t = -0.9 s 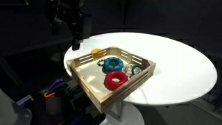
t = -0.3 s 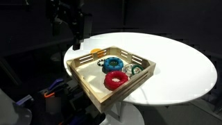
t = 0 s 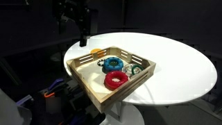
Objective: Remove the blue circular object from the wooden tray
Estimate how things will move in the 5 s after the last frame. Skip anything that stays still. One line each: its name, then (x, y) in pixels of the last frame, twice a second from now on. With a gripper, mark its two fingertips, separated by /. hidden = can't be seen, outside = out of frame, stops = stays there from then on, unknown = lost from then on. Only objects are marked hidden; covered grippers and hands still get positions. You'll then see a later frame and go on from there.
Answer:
blue ring: (113, 65) (113, 65) (113, 65) (113, 65) (113, 65) (113, 65) (113, 65) (113, 65) (114, 63) (113, 54) (110, 43)
black robot gripper: (62, 33)/(83, 45) (81, 31)/(101, 40) (99, 33)/(118, 40) (98, 35)/(117, 41) (98, 37)/(117, 43) (100, 43)/(117, 49) (102, 50)/(117, 56) (103, 57)/(115, 62) (104, 60)/(112, 63) (104, 53)/(110, 54) (102, 42)/(107, 43)

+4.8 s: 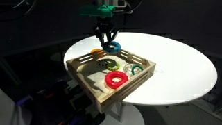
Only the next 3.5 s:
blue ring: (112, 47) (108, 37) (104, 40) (100, 44) (96, 48) stops
black robot gripper: (103, 46)/(109, 47) (100, 36)/(105, 37) (96, 39)/(102, 40) (92, 43)/(98, 43) (88, 45)/(96, 46) (89, 38)/(100, 39) (89, 31)/(103, 32) (90, 27)/(105, 28)

